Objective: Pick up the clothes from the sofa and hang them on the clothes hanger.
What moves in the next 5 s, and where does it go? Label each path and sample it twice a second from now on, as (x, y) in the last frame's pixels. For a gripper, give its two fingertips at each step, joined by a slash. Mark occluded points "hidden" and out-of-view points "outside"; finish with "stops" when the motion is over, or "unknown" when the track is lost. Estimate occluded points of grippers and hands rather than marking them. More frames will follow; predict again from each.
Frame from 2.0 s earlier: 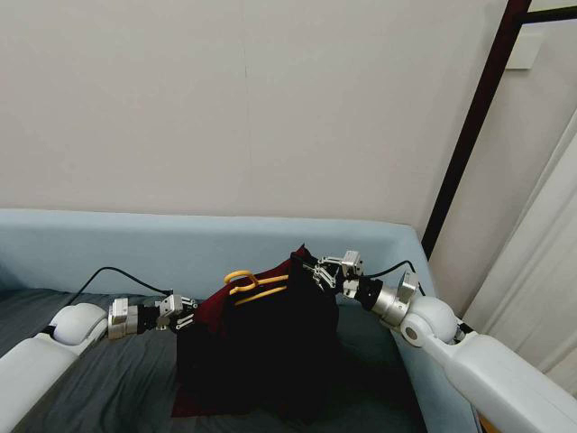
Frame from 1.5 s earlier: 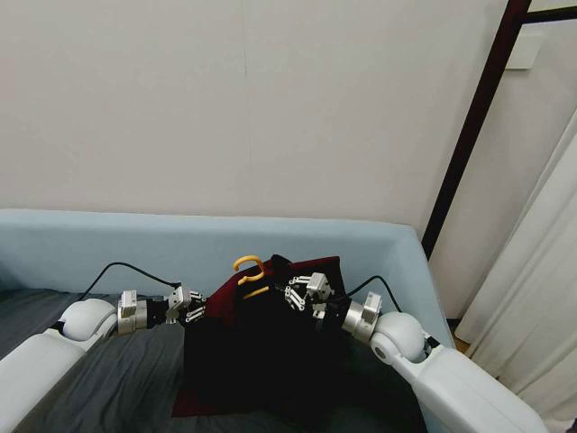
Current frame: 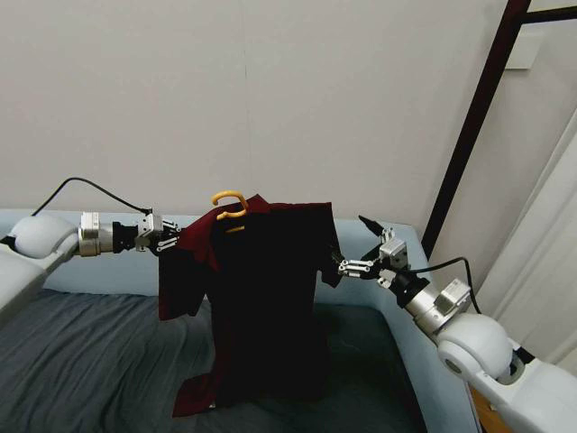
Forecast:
dark red shirt: (259, 293) (266, 271) (302, 296) (316, 311) (322, 315) (327, 314) (329, 303) (332, 294) (339, 295) (346, 296) (347, 294)
yellow clothes hanger: (240, 220) (257, 187) (288, 212) (302, 229) (309, 235) (314, 234) (317, 219) (322, 203) (323, 198) (324, 193) (331, 192)
robot's left gripper: (203, 235)/(203, 235) (215, 195)/(215, 196) (246, 212)/(246, 212) (261, 228)/(261, 229) (269, 233)/(269, 233) (275, 233)/(275, 233) (267, 185)/(267, 200) (187, 150)/(214, 169) (233, 218)/(267, 228) (252, 208)/(268, 212) (268, 211)/(269, 211)
robot's right gripper: (358, 222)/(326, 244) (378, 192)/(346, 214) (399, 198)/(370, 223) (386, 233)/(369, 267) (375, 254)/(368, 272) (370, 263)/(369, 265) (376, 246)/(376, 248) (387, 239)/(386, 240) (394, 232)/(393, 233) stops

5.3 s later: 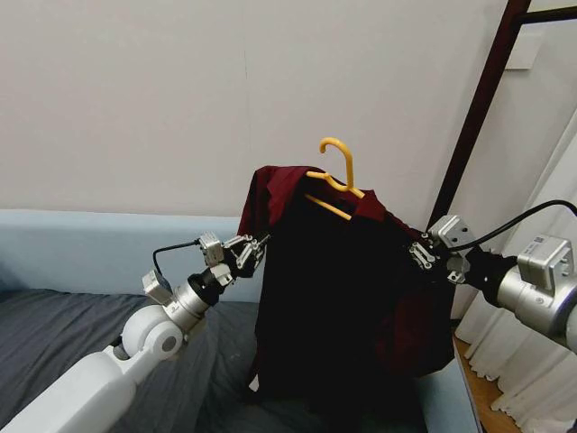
dark red shirt: (347, 293) (350, 281) (355, 275) (360, 269) (365, 263) (435, 240) (504, 217) (526, 169) (503, 159) (517, 170) (526, 199)
yellow clothes hanger: (335, 192) (356, 190) (367, 184) (378, 178) (389, 172) hidden hidden (559, 65) (549, 59) (563, 71) hidden
robot's left gripper: (280, 226)/(280, 226) (300, 261)/(300, 261) (285, 248)/(292, 254) (212, 216)/(235, 233) (219, 227)/(245, 254) (230, 252)/(258, 274) (232, 252)/(261, 273) (227, 252)/(257, 272) (222, 251)/(252, 270) (228, 255)/(258, 273) (228, 254)/(258, 273)
robot's right gripper: (397, 231)/(395, 233) (404, 223)/(402, 224) (403, 221)/(402, 222) (394, 223)/(392, 224) (438, 212)/(436, 213) (543, 168)/(540, 168) outside outside (573, 94)/(572, 94) outside outside

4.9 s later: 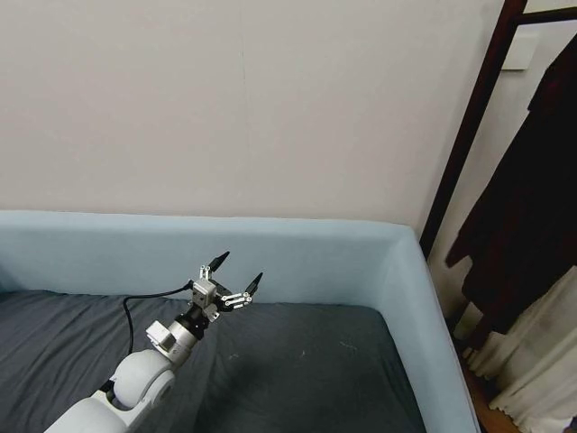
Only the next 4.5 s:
dark red shirt: (527, 203) (518, 185) (482, 176) (482, 162) (487, 162) (487, 166) (488, 170) (489, 171) (486, 168) (487, 163)
yellow clothes hanger: hidden (555, 67) (528, 71) (536, 63) (536, 61) (533, 69) (532, 76) (532, 83) (528, 83) (525, 83)
robot's left gripper: (229, 254)/(259, 274) (221, 251)/(252, 269) (217, 253)/(248, 270) (214, 252)/(246, 269) (212, 250)/(243, 267) (213, 253)/(244, 269) (211, 253)/(242, 269) (216, 258)/(247, 274) (214, 275)/(244, 290) (217, 288)/(248, 300)
robot's right gripper: outside (575, 98)/(574, 98) (531, 109)/(530, 109) (535, 100)/(534, 100) (531, 101)/(530, 101) (532, 102)/(531, 102) (533, 110)/(532, 110) (548, 105)/(521, 109) (540, 120)/(483, 134) (575, 218)/(511, 221)

